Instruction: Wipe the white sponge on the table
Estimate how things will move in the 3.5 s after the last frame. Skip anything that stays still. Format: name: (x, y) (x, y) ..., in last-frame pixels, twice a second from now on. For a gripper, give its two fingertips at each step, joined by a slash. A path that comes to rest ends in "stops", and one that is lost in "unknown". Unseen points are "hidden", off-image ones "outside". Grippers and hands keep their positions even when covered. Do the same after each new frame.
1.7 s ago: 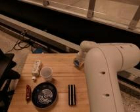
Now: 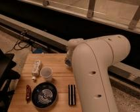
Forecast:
white and blue sponge: (68, 63) (67, 61) (67, 61) (72, 59) (80, 60) (83, 63) hidden (68, 69)
robot's right gripper: (69, 63)/(70, 63) (68, 61)/(68, 62) (67, 61)/(68, 62) (73, 59)/(73, 60) (81, 60)/(81, 60) (84, 67)/(84, 68) (76, 70)/(79, 73) (64, 66)/(71, 73)

